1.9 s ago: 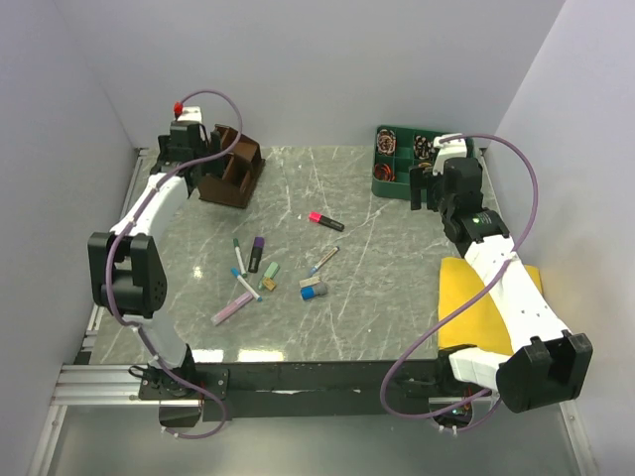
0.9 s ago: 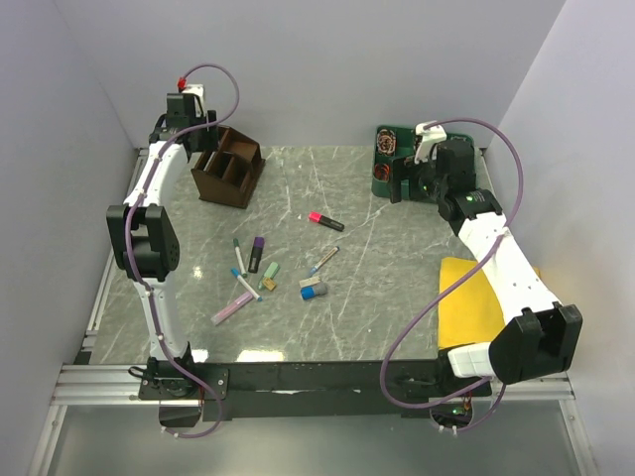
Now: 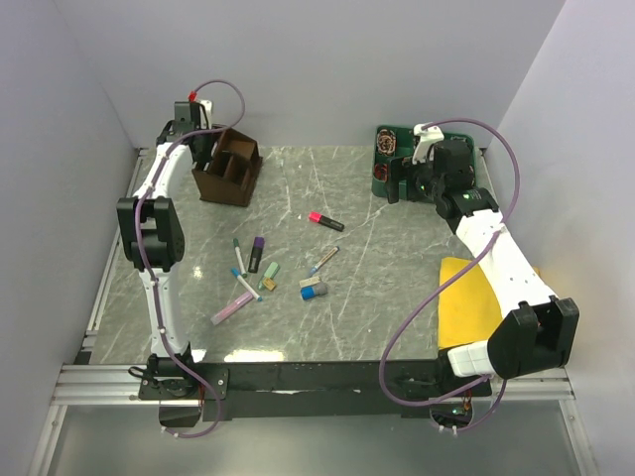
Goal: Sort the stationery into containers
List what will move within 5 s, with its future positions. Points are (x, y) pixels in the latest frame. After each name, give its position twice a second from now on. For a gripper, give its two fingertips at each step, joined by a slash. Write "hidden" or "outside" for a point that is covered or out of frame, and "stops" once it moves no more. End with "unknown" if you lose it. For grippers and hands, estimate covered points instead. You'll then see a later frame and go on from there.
brown wooden desk organizer: (228, 168) (236, 168) (263, 180) (283, 188) (290, 190) (296, 192) (307, 199) (316, 203) stops
black highlighter with pink cap: (326, 221) (326, 221) (326, 221) (327, 221) (327, 223) (328, 226) (331, 235) (333, 240) stops
robot's left gripper: (201, 157)/(205, 157) (212, 156)/(214, 157) (247, 160)/(249, 162) (273, 163)/(273, 166) (282, 164)/(282, 167) (286, 165)/(286, 168) (302, 172)/(302, 175) (309, 173)/(309, 180) (299, 152)/(304, 178) (212, 179)/(239, 192) (192, 196)/(223, 204)
robot's right gripper: (384, 187)/(416, 180) (384, 189)/(415, 181) (386, 193)/(417, 184) (387, 203)/(418, 193) (385, 209)/(414, 198) (379, 228)/(404, 211) (378, 236)/(400, 218) (378, 238)/(400, 219) (368, 251)/(379, 226) (334, 254)/(333, 235) (327, 255)/(325, 242)

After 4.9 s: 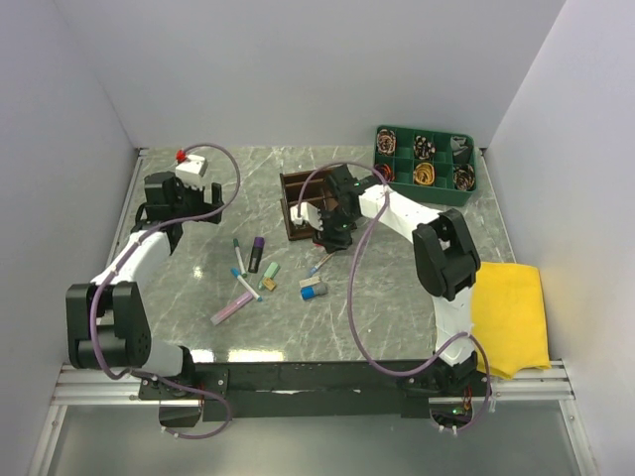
black highlighter with pink cap: (333, 241) (333, 241) (333, 241) (334, 243) (324, 209) (307, 159) (300, 163) (297, 168) (299, 173) (305, 179) hidden
robot's left gripper: (193, 197)/(223, 205) (194, 210)/(224, 217) (193, 213)/(223, 220) (193, 214)/(224, 221) (192, 200)/(223, 209) (197, 190)/(227, 195) (200, 175)/(229, 180) (199, 178)/(228, 182) (198, 185)/(228, 189) (197, 185)/(227, 189) (209, 195)/(238, 202)
robot's right gripper: (328, 253)/(326, 240) (324, 255)/(322, 241) (322, 252)/(321, 239) (318, 248)/(318, 241) (316, 243)/(316, 235) (292, 159)/(297, 153) (284, 163)/(289, 159) (286, 170)/(291, 165) (291, 170)/(297, 165) (298, 171)/(305, 167) (303, 183)/(318, 176)

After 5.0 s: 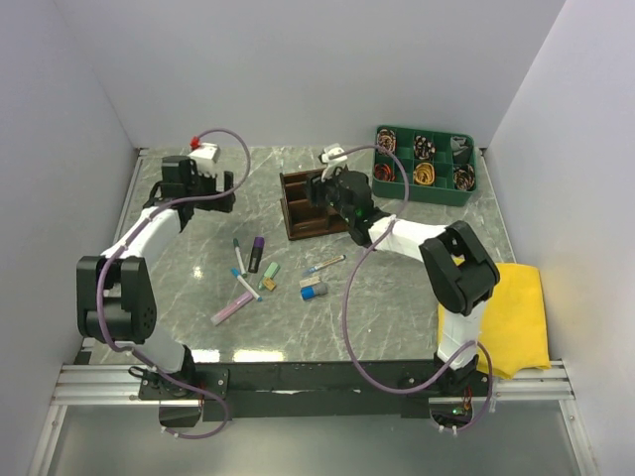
black highlighter with purple cap: (256, 254) (256, 254) (256, 254) (256, 250) (261, 224) (283, 197) (298, 189) (304, 187) (308, 191) stops
robot's left gripper: (206, 193)/(235, 199) (239, 229)/(255, 233) (250, 239)/(266, 245) (254, 244)/(259, 245) (269, 214)/(272, 215) (288, 188)/(290, 192) (307, 177)/(309, 181) (313, 178)/(314, 183) (308, 179)/(311, 191) (278, 164)/(287, 187) (226, 256)/(242, 269)
robot's right gripper: (303, 184)/(317, 177) (331, 153)/(348, 145) (355, 172)/(373, 166) (361, 174)/(379, 167) (369, 174)/(387, 168) (377, 178)/(394, 172) (382, 177)/(398, 172) (379, 178)/(396, 173) (377, 183)/(393, 178) (370, 186)/(387, 179) (358, 228)/(373, 213)

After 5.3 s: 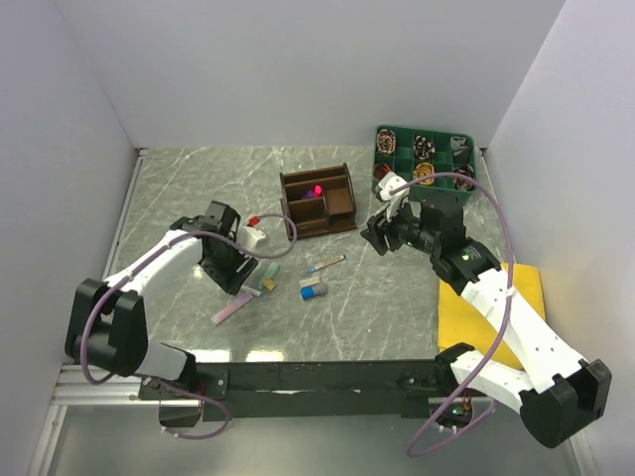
pale pink highlighter: (232, 308) (232, 308) (238, 292) (273, 230) (301, 187) (305, 187) (303, 194) stops
robot's left gripper: (222, 278)/(237, 293) (233, 289)/(246, 303) (243, 298)/(244, 299) (288, 209)/(289, 212) (313, 176)/(314, 181) (306, 171)/(308, 180) (284, 158)/(292, 179) (226, 220)/(241, 225) (222, 232)/(237, 235) (226, 237)/(243, 239) (230, 251)/(242, 253)
robot's right gripper: (361, 232)/(376, 216) (364, 236)/(379, 220) (367, 234)/(382, 219) (369, 225)/(384, 213) (365, 202)/(381, 192) (358, 192)/(373, 182) (353, 184)/(369, 173) (353, 189)/(369, 179) (360, 201)/(376, 191) (360, 208)/(377, 197) (361, 212)/(378, 202)

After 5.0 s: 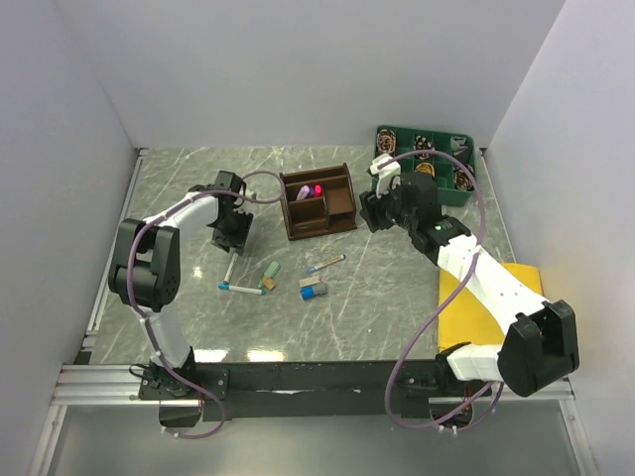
white marker with green cap: (232, 264) (232, 264) (281, 204) (317, 193) (323, 204) (320, 212) (315, 214) stops
robot's left gripper: (230, 251)/(242, 253) (239, 253)/(239, 253) (289, 172)/(289, 172) (321, 191)/(321, 192) (332, 205)/(332, 205) (328, 205)/(328, 209) (319, 191)/(322, 209) (284, 196)/(288, 221) (245, 245)/(250, 259) (177, 221)/(195, 218) (183, 238)/(200, 230)
robot's right gripper: (361, 212)/(378, 202) (364, 215)/(380, 204) (370, 212)/(386, 202) (372, 212)/(389, 201) (374, 217)/(390, 206) (375, 220)/(391, 210) (372, 216)/(388, 205) (370, 214)/(386, 204) (369, 216)/(384, 205) (320, 207)/(328, 193) (276, 233)/(285, 219)

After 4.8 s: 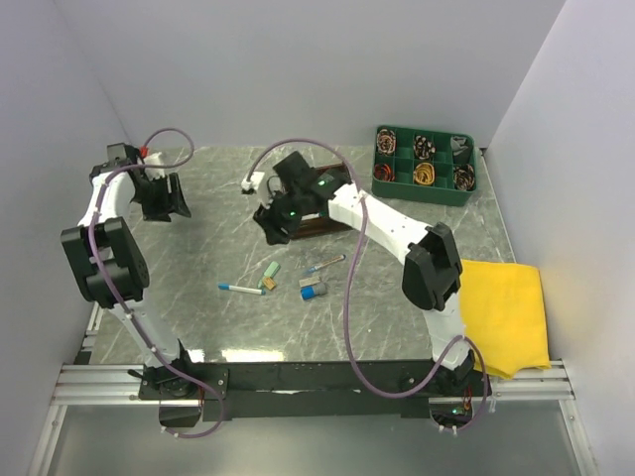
white marker with blue cap: (241, 289) (241, 289) (241, 289) (241, 289) (245, 284) (250, 279) (250, 279) (249, 280) (240, 262) (274, 208) (314, 190)
robot's left gripper: (172, 219)/(191, 214) (225, 273)/(238, 264) (230, 294)/(243, 283) (222, 294)/(238, 282) (231, 266)/(246, 256) (241, 257)/(255, 250) (238, 269)/(253, 265) (240, 271)/(252, 269) (243, 267)/(243, 267) (279, 183)/(279, 184) (328, 183)/(328, 183)
robot's right gripper: (270, 242)/(276, 227) (298, 228)/(308, 216) (307, 229)/(318, 216) (315, 220)/(326, 209) (318, 213)/(330, 203) (326, 209)/(338, 199) (334, 204)/(346, 195) (344, 214)/(356, 206) (351, 214)/(364, 204) (358, 208)/(372, 198) (368, 198)/(382, 189)

